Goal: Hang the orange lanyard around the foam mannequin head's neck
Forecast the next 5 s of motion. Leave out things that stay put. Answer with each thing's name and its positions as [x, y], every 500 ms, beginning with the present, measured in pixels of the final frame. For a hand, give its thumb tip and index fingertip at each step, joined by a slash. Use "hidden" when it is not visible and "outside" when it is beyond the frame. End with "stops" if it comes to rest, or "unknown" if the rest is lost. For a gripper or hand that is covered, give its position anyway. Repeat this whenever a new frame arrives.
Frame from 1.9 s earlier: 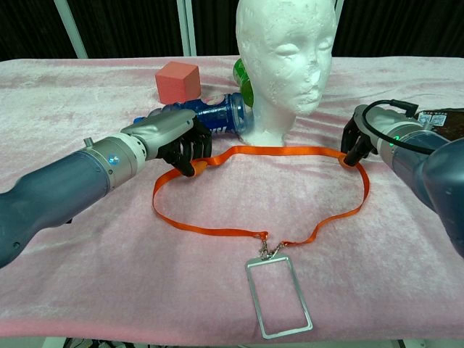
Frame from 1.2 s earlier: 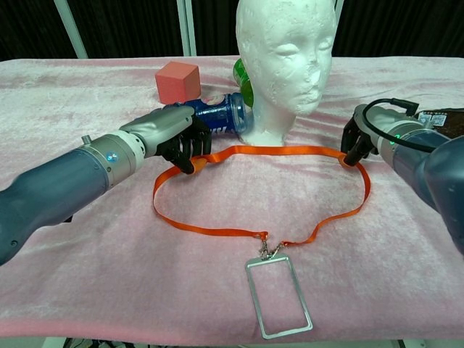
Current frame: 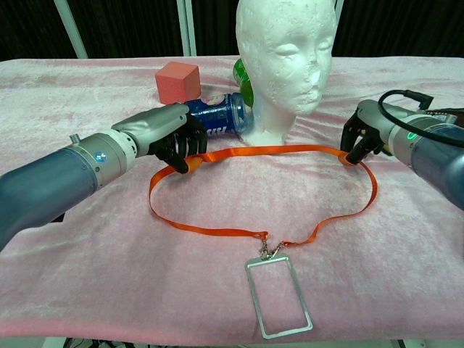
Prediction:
orange lanyard with badge holder: [264, 220] [263, 219] [263, 215] [266, 197] [274, 171] [279, 132] [286, 103] [285, 87] [284, 74] [283, 64] [279, 62]
left robot hand: [201, 158]/[202, 154] [193, 153]/[194, 149] [193, 149]/[195, 144] [196, 123]/[199, 117] [215, 86]/[216, 80] [225, 49]/[226, 43] [221, 21]/[221, 15] outside outside outside outside
right robot hand: [340, 155]/[344, 150] [352, 144]/[355, 140] [365, 124]/[370, 119] [373, 78]/[377, 73] [371, 23]/[375, 18] outside outside outside outside outside outside

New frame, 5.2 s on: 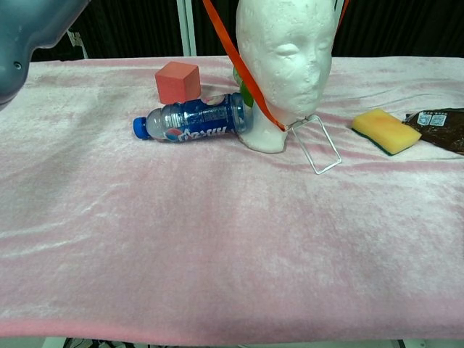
orange lanyard with badge holder: [277, 62] [271, 68] [265, 81] [263, 90] [265, 106] [267, 122] [264, 122] stops
green can: [249, 83] [249, 83] [249, 83] [249, 83] [249, 83] [239, 83] [218, 81] [214, 81] stops
left robot hand: outside outside [207, 0]/[210, 0] [211, 15]/[213, 11] [212, 47]/[216, 22] [212, 68]/[216, 15] [209, 53]/[208, 3] [199, 46]/[197, 0] [149, 49]/[156, 0] [85, 67]/[105, 0] [54, 92]/[82, 29]
right robot hand: outside outside outside outside outside [326, 24]/[319, 0] outside outside outside [463, 127]/[450, 102] [442, 154]/[413, 148]

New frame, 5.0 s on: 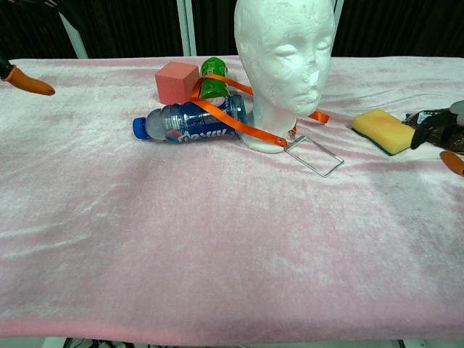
orange lanyard with badge holder: [263, 122] [263, 122] [263, 122] [263, 122] [263, 123] [263, 127] [264, 136] [266, 146] [270, 158] [271, 162] [271, 162]
left robot hand: [54, 92]/[82, 29] [9, 109]/[42, 47] [3, 118]/[35, 55] [5, 123]/[34, 60] [3, 125]/[32, 61] [1, 127]/[30, 62] [1, 127]/[29, 62] [3, 128]/[31, 64] [6, 132]/[35, 68] [7, 136]/[37, 73] outside
right robot hand: [442, 154]/[413, 148] [389, 165]/[361, 149] [358, 170]/[331, 153] [343, 179]/[315, 163] [333, 190]/[305, 174] [328, 200]/[298, 184] [327, 218]/[294, 200] [329, 245]/[292, 225] [351, 268]/[306, 246] [361, 268]/[310, 209] outside

